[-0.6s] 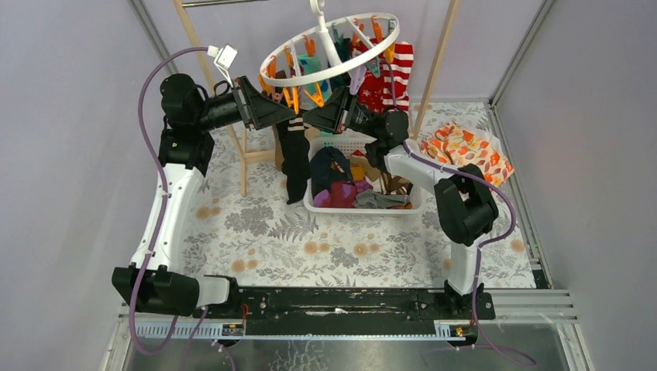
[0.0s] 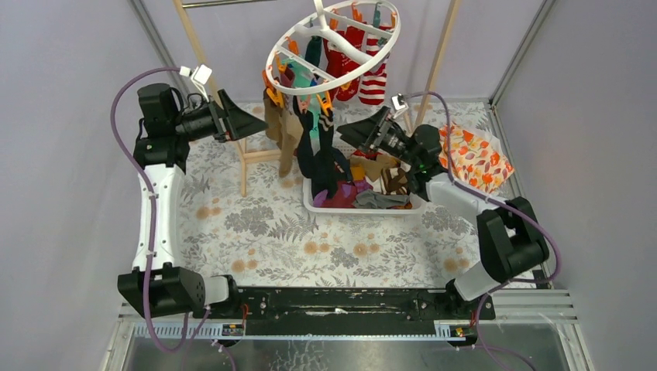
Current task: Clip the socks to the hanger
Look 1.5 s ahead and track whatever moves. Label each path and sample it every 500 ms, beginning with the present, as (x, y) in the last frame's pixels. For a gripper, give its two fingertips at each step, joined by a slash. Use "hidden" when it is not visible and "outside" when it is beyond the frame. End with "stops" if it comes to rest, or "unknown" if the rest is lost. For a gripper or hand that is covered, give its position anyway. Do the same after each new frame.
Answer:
black sock with white stripes: (325, 150) (343, 112) (358, 134) (362, 119)
plain black sock: (305, 137) (322, 141) (332, 140) (338, 135)
brown sock: (284, 133) (289, 136) (294, 137) (300, 139)
teal sock: (305, 90) (307, 101) (309, 106) (312, 106)
red patterned sock: (344, 64) (329, 61) (317, 61) (310, 58)
red and white striped sock: (375, 68) (364, 54) (354, 47) (339, 48)
robot's left gripper: (256, 126)/(268, 124) (225, 149)/(245, 147) (234, 181)/(255, 179) (239, 178)/(263, 180)
robot's right gripper: (337, 127)/(340, 135) (392, 129)/(416, 138) (451, 183)/(478, 197) (448, 184)/(475, 196)

